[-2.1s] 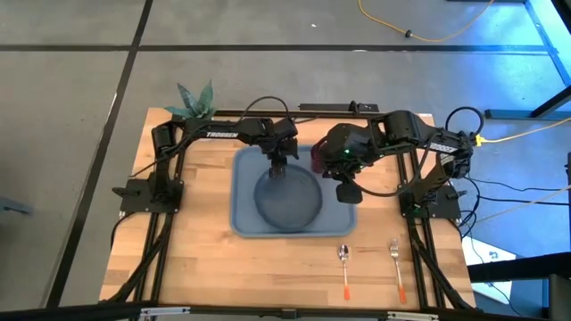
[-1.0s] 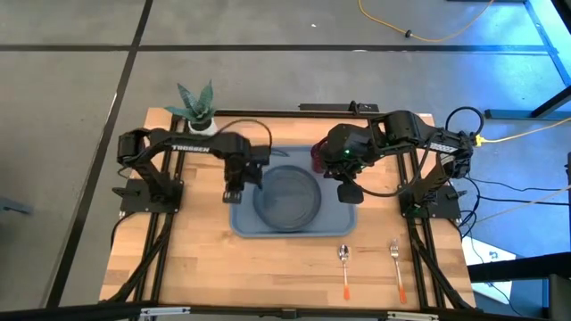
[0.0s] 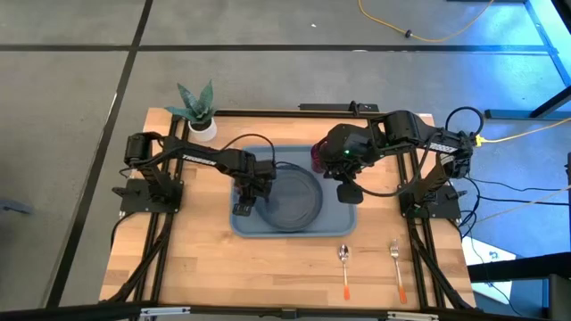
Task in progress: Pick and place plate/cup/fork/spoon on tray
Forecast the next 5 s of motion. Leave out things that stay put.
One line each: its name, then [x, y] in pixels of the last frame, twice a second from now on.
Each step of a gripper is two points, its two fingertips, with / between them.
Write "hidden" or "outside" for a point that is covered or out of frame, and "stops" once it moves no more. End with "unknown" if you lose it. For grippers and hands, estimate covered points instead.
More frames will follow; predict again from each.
robot's left gripper: [253, 206]/[253, 206] [250, 202]/[250, 202] [243, 182]/[243, 182] [234, 175]/[234, 175] [228, 176]/[228, 176] stops
robot's right gripper: [325, 179]/[325, 178] [326, 178]/[326, 178] [341, 181]/[342, 181] [351, 211]/[351, 210] [363, 255]/[363, 255] [355, 272]/[356, 272] [348, 269]/[354, 268] [340, 264]/[346, 263] stops

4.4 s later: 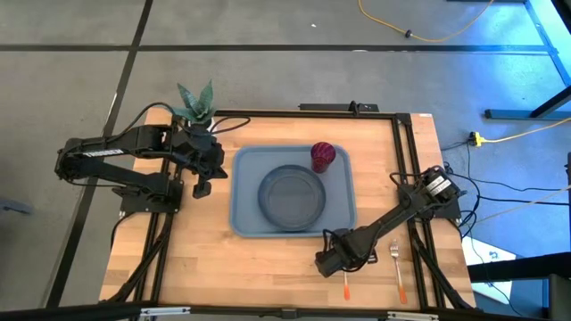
spoon with orange handle: [345, 271] [343, 271] [341, 270] [335, 268] [315, 255] [296, 248] [280, 251] stops
robot's left gripper: [227, 177]/[227, 177] [227, 177]/[227, 177] [227, 177]/[227, 177] [227, 177]/[227, 177] [227, 177]/[227, 177] [227, 177]/[227, 177] [227, 177]/[227, 177] [227, 177]/[227, 177] [227, 177]/[227, 177] [224, 179]/[224, 179] [224, 185]/[223, 188]
robot's right gripper: [341, 266]/[348, 265] [340, 266]/[347, 266] [341, 265]/[342, 264] [327, 260]/[327, 260] [304, 251]/[304, 251] [293, 248]/[293, 248] [276, 251]/[276, 251] [272, 253]/[272, 253] [272, 254]/[273, 253] [270, 254]/[271, 252] [268, 241]/[269, 238]

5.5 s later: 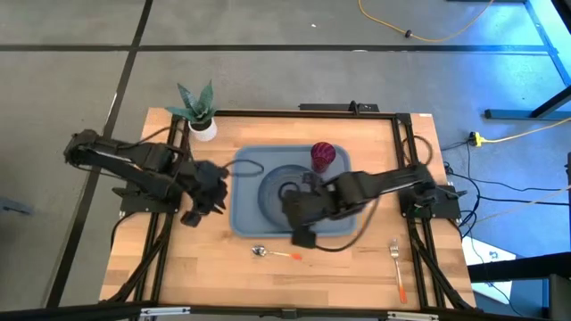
robot's left gripper: [225, 210]/[222, 214] [240, 230]/[237, 233] [251, 251]/[248, 254] [254, 251]/[252, 254] [254, 253]/[252, 256] [256, 253]/[253, 255] [255, 253]/[254, 255] [254, 257]/[252, 260] [262, 264]/[260, 267] [273, 257]/[272, 260] [270, 262]/[268, 265]
robot's right gripper: [293, 214]/[294, 211] [324, 204]/[324, 200] [335, 198]/[335, 194] [344, 196]/[343, 192] stops

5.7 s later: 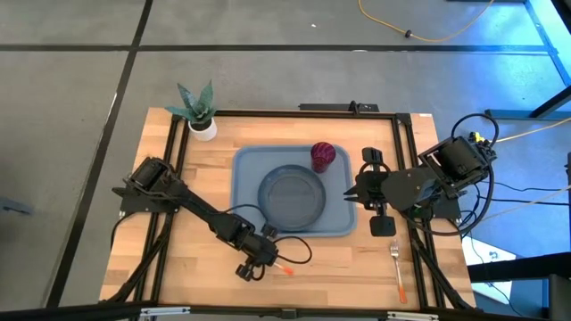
spoon with orange handle: [271, 261] [271, 261] [266, 258] [252, 240] [235, 212] [240, 200] [244, 201] stops
robot's left gripper: [269, 260]/[267, 263] [269, 259]/[267, 262] [265, 256]/[265, 256] [241, 244]/[241, 244] [236, 212]/[236, 212] [239, 203]/[239, 203] [242, 202]/[242, 202] [238, 200]/[237, 200] [241, 200]/[241, 200] stops

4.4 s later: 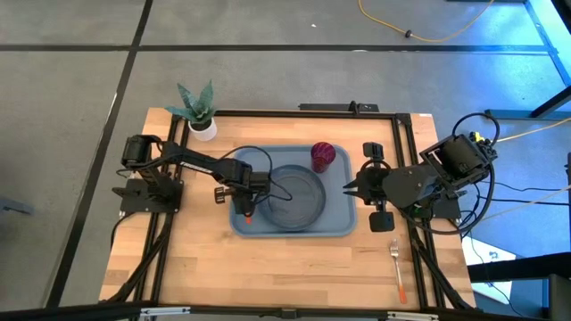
robot's left gripper: [245, 200]/[245, 200] [244, 197]/[244, 197] [242, 204]/[242, 204] [245, 203]/[245, 203] [250, 197]/[250, 197] [244, 218]/[244, 218] [246, 207]/[246, 207] [251, 228]/[251, 228] [251, 230]/[251, 230] [249, 232]/[249, 232] [245, 228]/[245, 228]

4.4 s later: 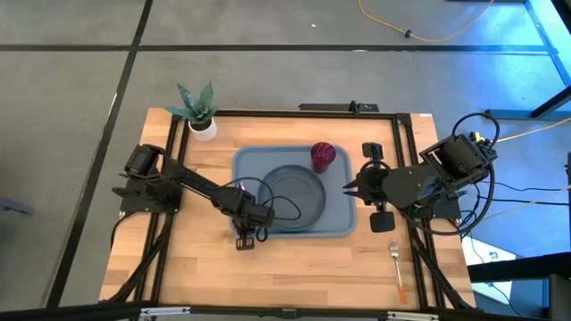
robot's left gripper: [250, 232]/[250, 232] [245, 229]/[245, 229] [243, 227]/[243, 227] [241, 224]/[241, 224] [240, 220]/[240, 220] [239, 221]/[239, 221] [241, 197]/[241, 197] stops
robot's right gripper: [344, 193]/[344, 189] [344, 193]/[344, 189] [344, 193]/[344, 189] [344, 193]/[344, 189] [344, 193]/[344, 189] [344, 193]/[344, 189] [358, 192]/[358, 188] [391, 223]/[393, 221] [412, 235]/[415, 234] [403, 251]/[406, 250] [395, 259]/[398, 259]

